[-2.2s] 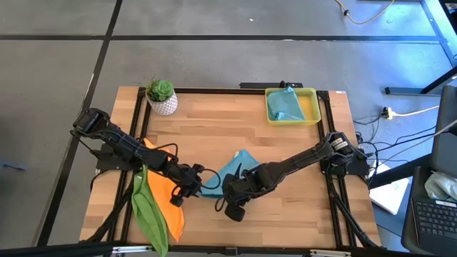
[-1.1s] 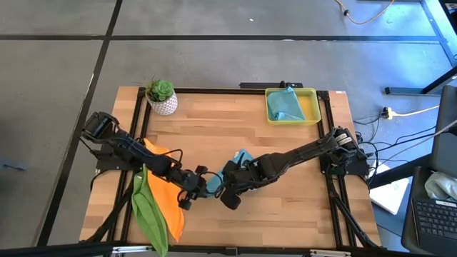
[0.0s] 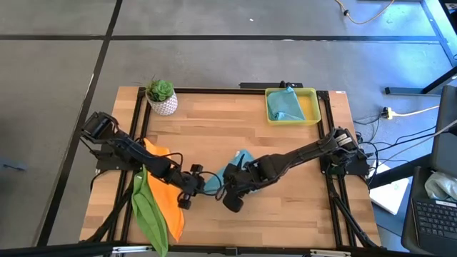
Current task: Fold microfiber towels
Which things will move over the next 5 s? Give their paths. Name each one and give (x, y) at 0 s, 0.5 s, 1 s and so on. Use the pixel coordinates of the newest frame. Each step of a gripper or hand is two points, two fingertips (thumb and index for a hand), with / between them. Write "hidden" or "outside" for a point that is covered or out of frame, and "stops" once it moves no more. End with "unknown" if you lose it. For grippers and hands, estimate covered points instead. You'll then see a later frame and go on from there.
blue microfiber towel: (233, 176) (232, 182) (239, 181) (243, 183) stops
robot's left gripper: (203, 193)/(203, 193) (197, 194)/(197, 194) (218, 171)/(218, 171) (229, 172)/(229, 172) (232, 164)/(232, 164) (234, 160)/(233, 163) (236, 157)/(235, 159) (233, 143)/(232, 148) (206, 141)/(205, 146) (189, 141)/(188, 147) (188, 139)/(189, 144)
robot's right gripper: (232, 192)/(232, 192) (232, 203)/(233, 203) (252, 198)/(252, 198) (261, 193)/(261, 193) (261, 193)/(261, 193) (266, 189)/(267, 189) (268, 187)/(271, 184) (270, 186)/(277, 181) (251, 186)/(259, 183) (249, 177)/(257, 171) (260, 170)/(265, 165)

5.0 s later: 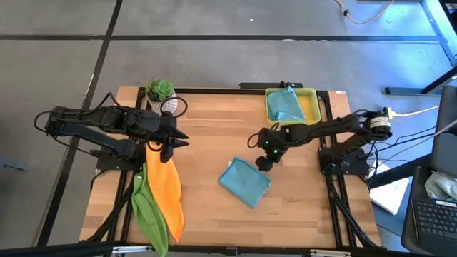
blue microfiber towel: (244, 183) (244, 183) (243, 183) (242, 184) (240, 180) (251, 159) (269, 127) (280, 114) (285, 110) stops
robot's left gripper: (188, 139)/(189, 144) (188, 138)/(189, 142) (188, 142)/(189, 146) (185, 151)/(186, 155) (180, 161)/(180, 165) (180, 162)/(180, 167) (181, 159)/(181, 163) (182, 156)/(183, 161) stops
robot's right gripper: (260, 170)/(265, 165) (260, 173)/(264, 170) (253, 179)/(256, 175) (248, 180)/(251, 176) (247, 177)/(247, 177) (254, 154)/(254, 154) (269, 125)/(269, 124) (282, 106)/(282, 105) (289, 102)/(289, 101) stops

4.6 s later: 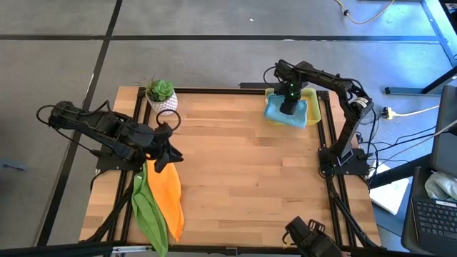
operator's hand: outside outside (330, 251)/(336, 243) (327, 244)/(330, 233) (325, 243)/(327, 230) (323, 244)/(326, 231) outside outside outside outside outside
robot's left gripper: (182, 156)/(183, 160) (182, 155)/(183, 159) (183, 154)/(184, 158) (183, 154)/(184, 158) (183, 154)/(184, 158) (183, 153)/(184, 157) (165, 164)/(167, 167) (175, 181)/(179, 184) (172, 190)/(181, 196) stops
robot's right gripper: (290, 105)/(290, 105) (290, 105)/(290, 104) (292, 101)/(292, 101) (294, 96)/(294, 94) (294, 94)/(296, 86) (271, 98)/(277, 93) (250, 129)/(251, 123) (254, 139)/(254, 133) (265, 152)/(265, 146) (276, 167)/(278, 161) (274, 166)/(277, 160)

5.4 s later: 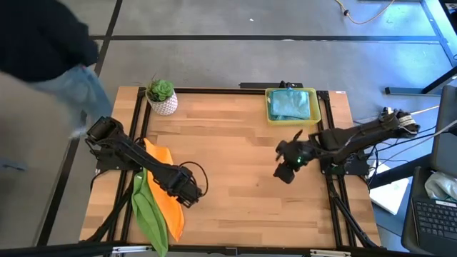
orange microfiber towel: (164, 187) (164, 187) (164, 187) (164, 187) (164, 187) (164, 187) (164, 187) (164, 187) (164, 187) (165, 187) (183, 182)
robot's left gripper: (172, 190)/(180, 196) (174, 193)/(182, 198) (164, 193)/(172, 198) (180, 196)/(180, 196) (200, 165)/(200, 165) (183, 186)/(187, 190) (173, 199)/(180, 204) (175, 199)/(182, 204) (175, 196)/(182, 201) (173, 197)/(178, 202) (195, 192)/(195, 192)
robot's right gripper: (274, 176)/(277, 171) (277, 185)/(279, 179) (277, 176)/(278, 168) (274, 169)/(274, 160) (272, 158)/(274, 150) (272, 157)/(275, 150) (273, 156)/(274, 148) (272, 153)/(274, 145) stops

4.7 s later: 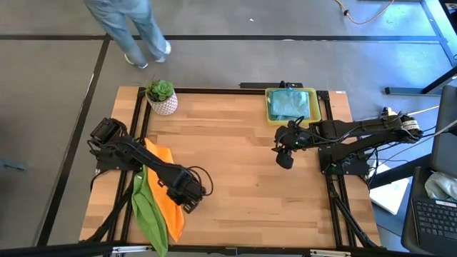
orange microfiber towel: (165, 187) (196, 178) (241, 166) (224, 179) (234, 172) (223, 170) (218, 187) (219, 196) (227, 173) (229, 166) (229, 165)
robot's left gripper: (177, 201)/(178, 201) (211, 180)/(211, 180) (228, 166)/(228, 166) (229, 164)/(229, 164) (231, 157)/(231, 157) (227, 157)/(227, 157) (211, 179)/(211, 179) (203, 191)/(203, 191) (186, 153)/(187, 154) (192, 167)/(192, 168) (222, 180)/(222, 181)
robot's right gripper: (272, 150)/(274, 143) (275, 151)/(278, 144) (279, 144)/(282, 137) (255, 158)/(256, 150) (232, 159)/(232, 149) (232, 155)/(234, 145) (247, 160)/(247, 157) (266, 170)/(266, 169) (262, 154)/(262, 154) (259, 138)/(260, 136) (260, 147)/(261, 143)

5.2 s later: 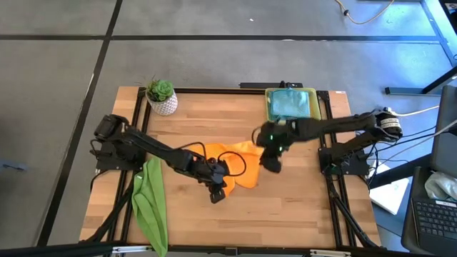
orange microfiber towel: (229, 165) (230, 165) (232, 170) (236, 173) (243, 177) stops
robot's left gripper: (226, 185)/(226, 186) (224, 187)/(224, 187) (221, 190)/(221, 191) (196, 194)/(196, 194) (187, 199)/(187, 199) (197, 188)/(197, 188) (215, 184)/(215, 184) (208, 184)/(208, 184) stops
robot's right gripper: (259, 165)/(260, 161) (247, 179)/(247, 179) (253, 186)/(253, 186) (279, 186)/(279, 186) (284, 184)/(284, 183) (274, 156)/(274, 156) (260, 156)/(260, 155) (263, 141)/(263, 141) (280, 152)/(280, 152) (277, 151)/(278, 151) (275, 140)/(276, 139)

